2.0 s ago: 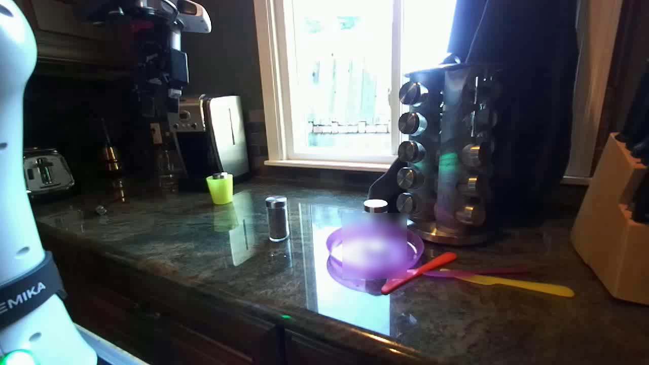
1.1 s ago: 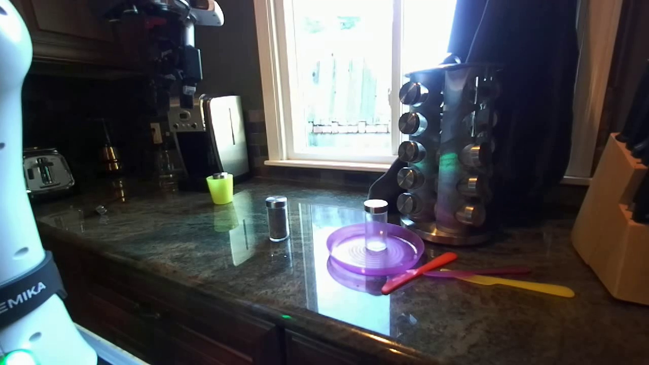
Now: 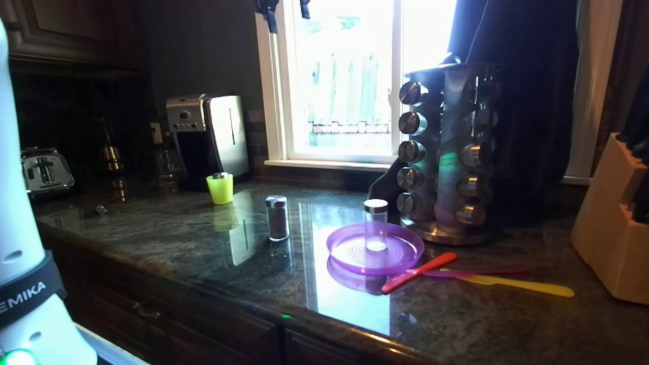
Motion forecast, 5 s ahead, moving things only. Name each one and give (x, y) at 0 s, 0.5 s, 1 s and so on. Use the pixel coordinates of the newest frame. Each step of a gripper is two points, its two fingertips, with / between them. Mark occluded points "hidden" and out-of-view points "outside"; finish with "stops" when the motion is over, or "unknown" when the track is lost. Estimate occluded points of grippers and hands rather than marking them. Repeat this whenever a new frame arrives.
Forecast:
gripper: (306, 18)/(276, 32) (357, 10)/(320, 23) (359, 7)/(323, 20) (405, 3)/(366, 15) (453, 24)/(409, 36) (476, 39)/(432, 50) (457, 63)/(441, 65) (452, 64)/(444, 65) (451, 64)/(446, 65) stops

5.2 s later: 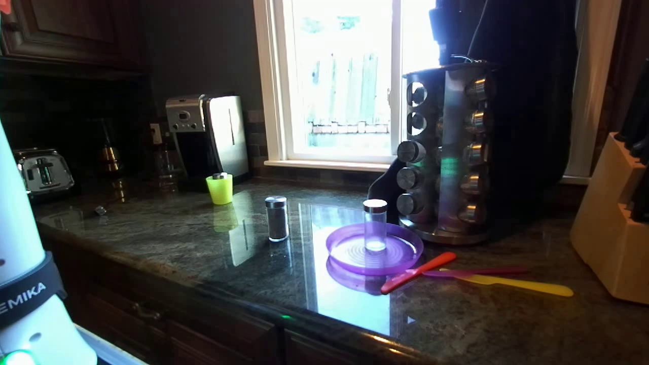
gripper: (446, 65)/(448, 65) (441, 54)/(452, 53) (438, 27)/(443, 29) (444, 21)/(430, 30) (458, 27)/(426, 41) (463, 23)/(426, 39) (481, 38)/(436, 52) (483, 50)/(436, 60) (473, 50)/(426, 56) (476, 38)/(430, 45) (478, 47)/(434, 54)

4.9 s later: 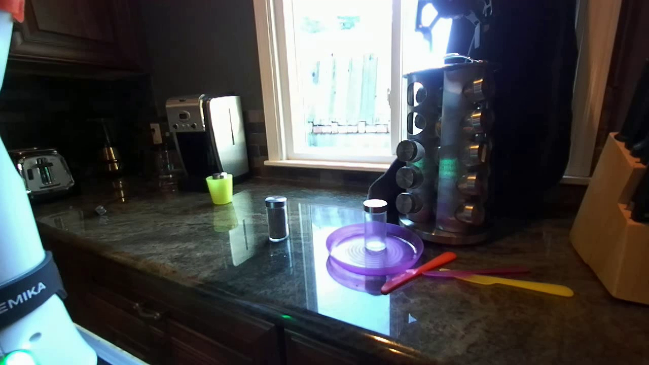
gripper: (478, 47)/(434, 53) (482, 46)/(439, 53) (475, 53)/(444, 56) (460, 64)/(451, 65) (458, 65)/(452, 65) (458, 65)/(451, 65) (458, 65)/(450, 65) (459, 65)/(449, 66) (469, 48)/(434, 53) (449, 14)/(402, 22) (419, 0)/(376, 15)

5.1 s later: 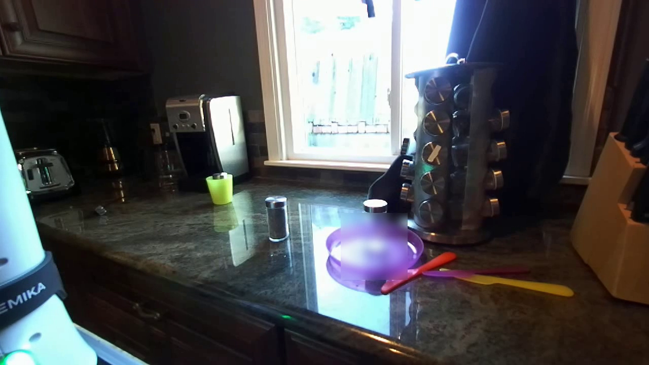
gripper: (418, 1)/(375, 17) (370, 26)/(321, 43) (363, 29)/(314, 45) (317, 90)/(266, 92) (269, 147)/(228, 143) (266, 155)/(227, 151) (268, 186)/(233, 179) (286, 196)/(252, 190) (287, 204)/(261, 198) (289, 208)/(268, 203) (289, 211)/(271, 207)

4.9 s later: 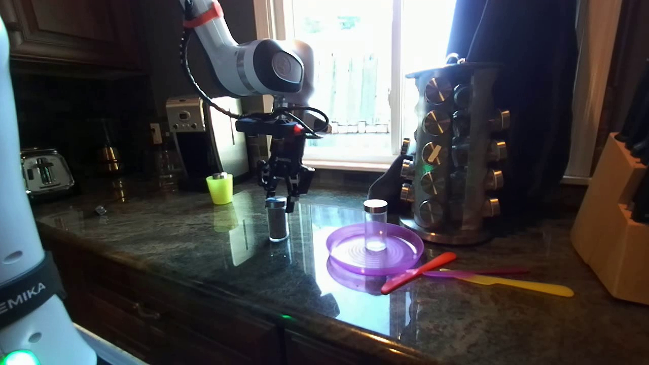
dark spice jar with silver lid: (278, 219) (278, 206) (279, 194) (281, 170) (289, 112) (280, 117) (267, 131) (264, 132) (306, 115) (342, 108) (348, 107)
gripper: (290, 211)/(270, 206) (291, 214)/(268, 208) (287, 215)/(271, 211) (289, 168)/(274, 166) (296, 104)/(285, 103) (288, 113)/(282, 112) (272, 130)/(266, 127) (269, 131)/(263, 127) (312, 112)/(305, 108) (347, 106)/(340, 102) (352, 103)/(347, 101)

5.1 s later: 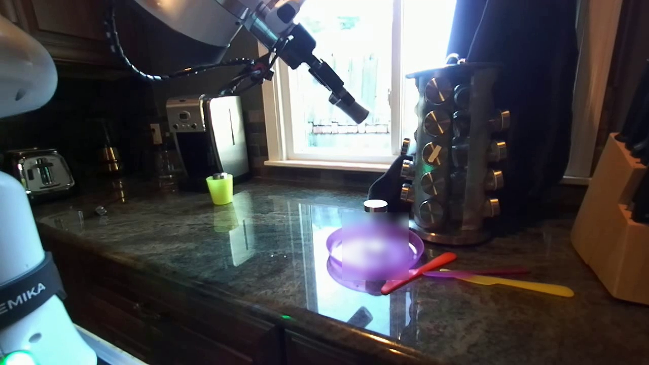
dark spice jar with silver lid: (349, 106) (346, 102) (349, 95) (363, 87) (368, 90) (370, 89) (380, 88) (389, 89) (396, 90) (400, 91) (404, 92)
gripper: (351, 103)/(346, 100) (348, 102)/(344, 99) (347, 93)/(345, 90) (364, 83)/(366, 79) (365, 89)/(369, 85) (365, 86)/(368, 82) (376, 86)/(379, 83) (387, 88)/(389, 85) (392, 90)/(394, 88) (396, 90)/(398, 88) (401, 91)/(402, 89)

